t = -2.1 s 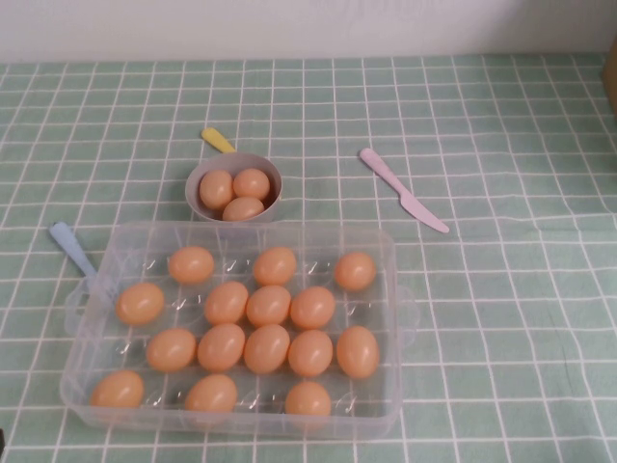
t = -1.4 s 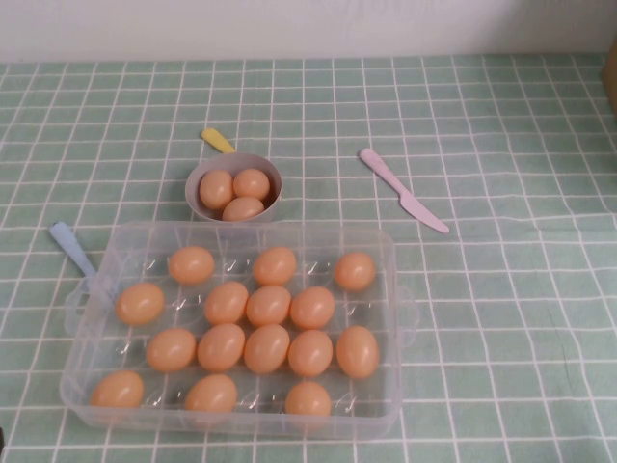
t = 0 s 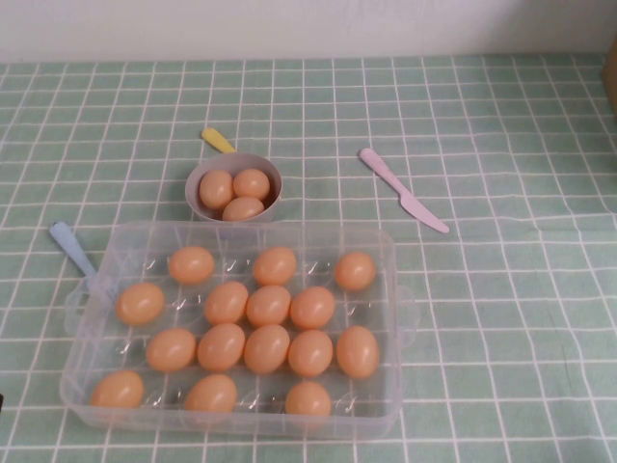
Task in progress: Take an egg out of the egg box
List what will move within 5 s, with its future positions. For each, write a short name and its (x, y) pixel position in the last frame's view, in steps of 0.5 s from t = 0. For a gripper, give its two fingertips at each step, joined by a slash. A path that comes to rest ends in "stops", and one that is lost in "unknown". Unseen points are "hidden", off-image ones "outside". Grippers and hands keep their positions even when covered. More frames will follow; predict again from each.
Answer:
robot's left gripper: (8, 415)/(8, 415) (12, 419)/(12, 419) (31, 442)/(31, 442) (32, 444)/(32, 444) (40, 453)/(40, 453) stops
robot's right gripper: outside outside outside outside outside outside (509, 305)/(509, 305) (365, 353)/(367, 351) (352, 397)/(359, 343) (348, 380)/(352, 327) (352, 369)/(356, 319)

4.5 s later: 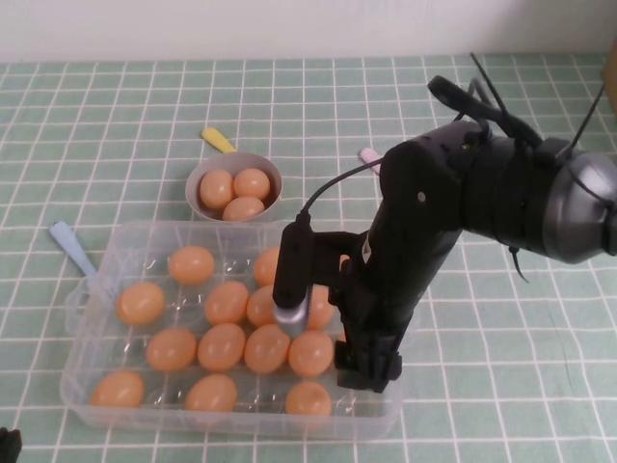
brown egg: (358, 352) (358, 352) (358, 352) (358, 352) hidden hidden hidden (257, 183) (262, 186) stops
robot's right gripper: (348, 380)/(352, 327) (352, 369)/(356, 319) (352, 378)/(354, 329) (353, 378)/(356, 337) (325, 307)/(343, 266) (231, 173)/(267, 154) (225, 175)/(258, 159) (225, 178)/(261, 161) (225, 181)/(263, 163) (256, 157)/(271, 147) (352, 211)/(353, 211)

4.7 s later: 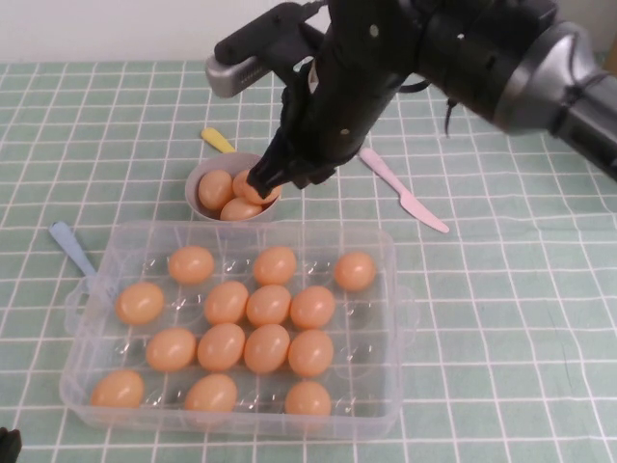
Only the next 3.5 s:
robot's right gripper: (298, 177)/(299, 176) (424, 252)/(424, 252) (615, 361)/(615, 361) (591, 368)/(591, 368) outside outside outside outside

